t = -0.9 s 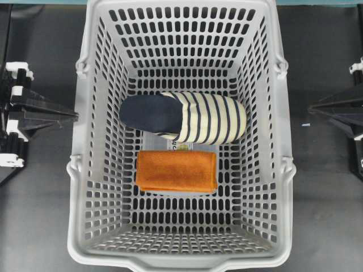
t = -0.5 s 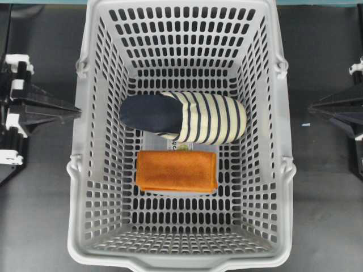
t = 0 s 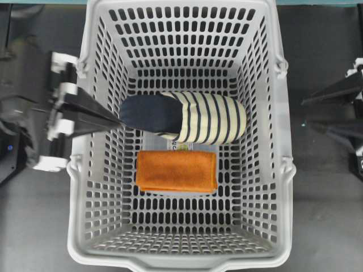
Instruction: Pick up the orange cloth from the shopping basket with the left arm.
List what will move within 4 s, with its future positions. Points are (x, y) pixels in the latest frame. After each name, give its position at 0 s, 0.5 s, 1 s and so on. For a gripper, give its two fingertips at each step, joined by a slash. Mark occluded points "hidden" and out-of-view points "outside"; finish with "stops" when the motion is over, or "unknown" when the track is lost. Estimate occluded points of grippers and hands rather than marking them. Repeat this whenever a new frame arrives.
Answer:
orange cloth: (176, 171) (176, 171) (176, 171) (176, 171) (176, 171) (174, 173) (187, 157) (183, 145) (181, 143)
robot's left gripper: (123, 118)/(123, 123) (162, 118)/(161, 144) (191, 137)/(190, 183) (191, 150)/(189, 192) (184, 154)/(183, 194) (185, 165)/(185, 174) (205, 143)/(205, 156) (198, 128)/(198, 142) (195, 129)/(196, 143)
robot's right gripper: (320, 124)/(316, 92) (327, 132)/(320, 82) (328, 133)/(321, 84) (330, 136)/(322, 86) (329, 137)/(322, 89) (332, 136)/(324, 88) (335, 135)/(327, 86) stops

